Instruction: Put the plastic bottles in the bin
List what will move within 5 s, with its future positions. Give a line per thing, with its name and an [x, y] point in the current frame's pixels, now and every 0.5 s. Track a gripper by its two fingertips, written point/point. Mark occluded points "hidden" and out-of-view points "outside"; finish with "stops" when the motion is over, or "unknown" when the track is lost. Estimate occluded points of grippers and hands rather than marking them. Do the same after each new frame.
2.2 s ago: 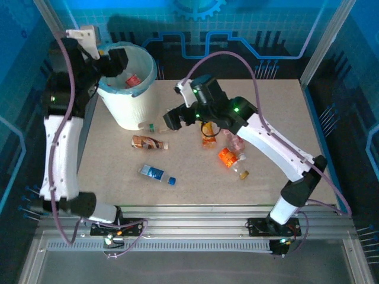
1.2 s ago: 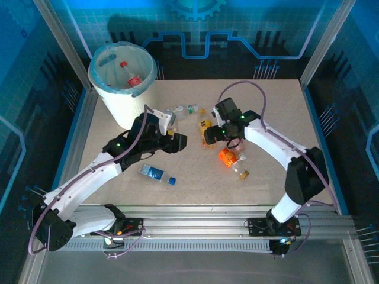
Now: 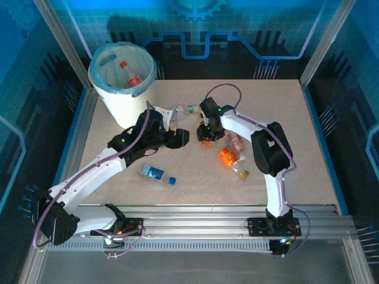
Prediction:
yellow-capped juice bottle: [206, 130] [207, 120] [209, 117] [202, 123] [194, 129] [191, 128] [189, 126] [181, 113] [159, 84] [127, 62] [120, 69]
robot's left gripper: [174, 131]/[188, 134] [171, 129]/[185, 132] [170, 120]/[185, 123] [173, 105]/[187, 104] [181, 103]/[188, 102] [182, 103]/[186, 102] [179, 101]/[184, 100] [168, 83]/[173, 82] [141, 53]/[147, 53] [92, 22]/[100, 20] [101, 36]/[108, 35]
robot's right gripper: [202, 138]/[212, 136] [203, 130]/[212, 129] [206, 129]/[215, 127] [205, 137]/[212, 134] [195, 147]/[201, 141] [193, 149]/[202, 140] [190, 149]/[205, 133] [196, 142]/[213, 126] [199, 139]/[218, 124] [201, 138]/[219, 123] [170, 120]/[188, 105]

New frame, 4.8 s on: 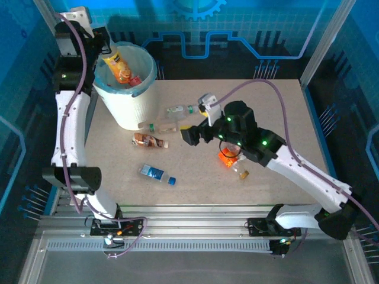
yellow-capped juice bottle: [116, 64] [127, 76] [125, 85] stops
pink bottle with white cap: [235, 141] [235, 141] [235, 141] [235, 141] [235, 141] [235, 141] [235, 141] [235, 141] [234, 139] [232, 136] [226, 126]
robot's left gripper: [94, 31]/[101, 29] [117, 57]/[123, 57] [128, 70]/[134, 71] [117, 54]/[133, 54] [113, 48]/[132, 49] [161, 84]/[177, 90] [184, 100]/[198, 106] [190, 109]/[203, 112] [192, 114]/[205, 116] [194, 108]/[207, 111] [195, 103]/[208, 104]
robot's right gripper: [182, 127]/[200, 112] [150, 111]/[168, 98] [146, 120]/[163, 108] [148, 118]/[166, 107] [167, 121]/[187, 109] [212, 123]/[233, 119] [223, 127]/[243, 125] [226, 132]/[245, 131] [226, 141]/[241, 140] [229, 138]/[240, 137] [229, 124]/[240, 123]

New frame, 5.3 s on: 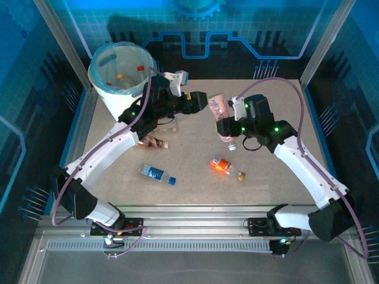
pink bottle with white cap: [223, 120] [212, 125] [210, 125] [209, 125] [206, 123] [187, 102] [147, 66] [111, 50] [121, 65] [129, 72] [134, 76]
orange-label bottle with gold cap: [226, 168] [230, 163] [233, 159] [236, 155] [236, 154] [235, 154] [235, 155] [234, 156] [232, 159] stops
robot's left gripper: [195, 98]/[207, 97] [200, 101]/[209, 99] [201, 104]/[212, 102] [202, 106]/[213, 103] [203, 106]/[213, 104] [181, 84]/[192, 81] [123, 39]/[136, 35] [88, 30]/[104, 24] [103, 46]/[118, 42] [125, 62]/[136, 58] [127, 67]/[141, 63]
robot's right gripper: [219, 125]/[229, 122] [209, 132]/[218, 127] [207, 132]/[216, 127] [206, 132]/[215, 126] [204, 132]/[215, 126] [199, 125]/[218, 114] [177, 112]/[196, 100] [148, 100]/[167, 88] [144, 106]/[162, 94] [148, 106]/[167, 95] [150, 105]/[168, 95]

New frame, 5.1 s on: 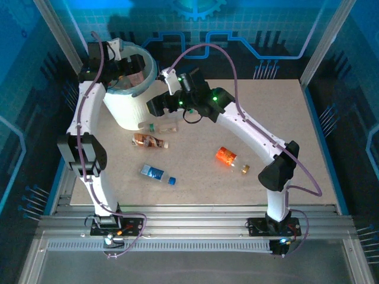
orange-label bottle with gold cap: [232, 160] [233, 157] [234, 157] [233, 157] [232, 159] [232, 158] [230, 157] [229, 152] [229, 144] [227, 140] [224, 140]
robot's left gripper: [126, 66]/[142, 62] [130, 63]/[139, 60] [131, 65]/[140, 62] [145, 69]/[157, 71] [183, 118]/[194, 125] [187, 120]/[199, 126] [188, 120]/[199, 126] [189, 114]/[201, 119] [198, 116]/[210, 117] [203, 116]/[215, 115] [207, 118]/[218, 117]
robot's right gripper: [150, 105]/[168, 95] [150, 106]/[167, 96] [152, 106]/[169, 97] [185, 122]/[203, 110] [225, 157]/[245, 151] [224, 165]/[241, 160] [225, 163]/[236, 160] [225, 152]/[236, 149] [225, 147]/[235, 143] [222, 145]/[231, 141] [219, 144]/[228, 140]

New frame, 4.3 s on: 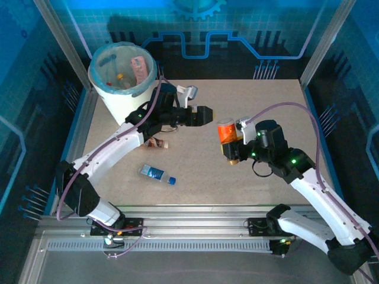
orange-label bottle with gold cap: [229, 140] [225, 140] [222, 140] [208, 126] [176, 92] [145, 58] [132, 53] [130, 66] [129, 80] [128, 83] [128, 83]
robot's left gripper: [202, 116]/[214, 116] [205, 118]/[217, 117] [209, 118]/[220, 118] [215, 124]/[222, 125] [214, 116]/[221, 118] [155, 56]/[165, 54] [90, 44]/[103, 40] [114, 74]/[125, 72] [117, 76]/[134, 73] [102, 59]/[122, 57] [111, 109]/[129, 106]
robot's right gripper: [224, 145]/[233, 141] [219, 144]/[228, 140] [217, 144]/[226, 140] [215, 145]/[224, 141] [210, 143]/[227, 135] [191, 110]/[209, 101] [156, 115]/[174, 103] [149, 120]/[167, 109] [149, 122]/[166, 111] [150, 128]/[167, 116] [153, 170]/[164, 153]

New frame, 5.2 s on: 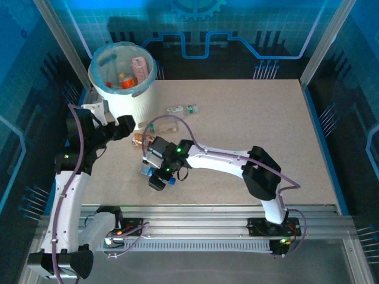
blue-label water bottle: [157, 174] [157, 174] [156, 175] [158, 172] [169, 161] [193, 140] [209, 135] [212, 136] [214, 134] [212, 133] [210, 131]
robot's left gripper: [114, 122]/[131, 118] [115, 127]/[132, 123] [115, 128]/[132, 123] [114, 125]/[131, 121] [124, 115]/[139, 111] [162, 111]/[176, 113] [191, 116]/[201, 119] [192, 116]/[204, 119] [189, 115]/[202, 117] [192, 115]/[203, 117] [197, 118]/[205, 118]
robot's right gripper: [155, 184]/[166, 167] [159, 184]/[167, 171] [159, 183]/[166, 171] [161, 182]/[167, 173] [172, 170]/[179, 161] [196, 150]/[204, 142] [207, 147]/[216, 140] [209, 148]/[218, 141] [211, 147]/[220, 140] [210, 147]/[218, 139] [206, 147]/[215, 140]

